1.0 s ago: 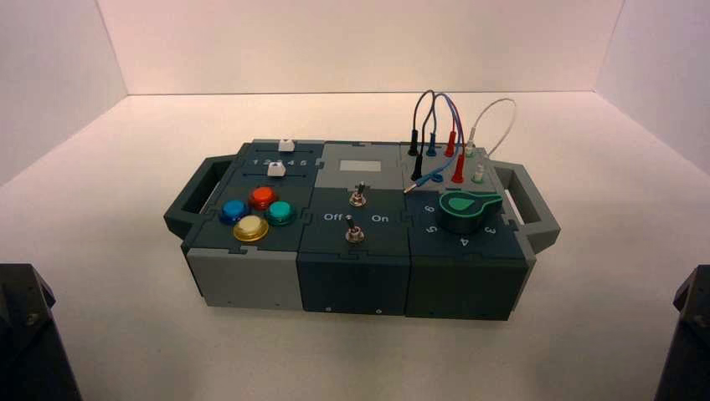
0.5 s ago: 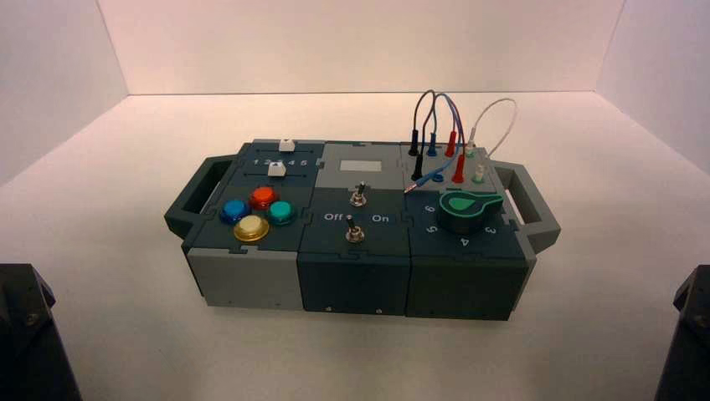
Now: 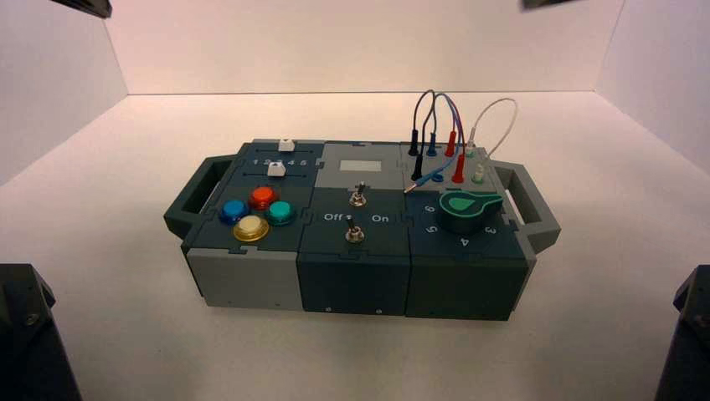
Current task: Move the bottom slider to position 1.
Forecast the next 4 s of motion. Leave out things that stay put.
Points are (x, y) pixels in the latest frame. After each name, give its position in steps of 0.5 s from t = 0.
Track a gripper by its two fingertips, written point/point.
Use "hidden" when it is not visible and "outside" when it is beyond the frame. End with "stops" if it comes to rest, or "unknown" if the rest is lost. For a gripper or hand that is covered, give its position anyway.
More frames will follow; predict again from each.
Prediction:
white slider knob: (276, 170) (276, 170) (276, 170) (276, 170) (276, 170) (276, 170) (270, 169) (260, 168) (248, 168)
robot's left gripper: (96, 1)/(97, 1) (134, 45)/(134, 45) (154, 87)/(154, 87) (164, 93)/(164, 93) stops
robot's right gripper: (545, 1)/(545, 1) (453, 62)/(454, 62) (350, 98)/(350, 98) (305, 145)/(305, 145) (299, 170)/(299, 170) (291, 176)/(291, 176) (284, 173)/(284, 173) (275, 171)/(275, 171) (261, 172)/(261, 172)

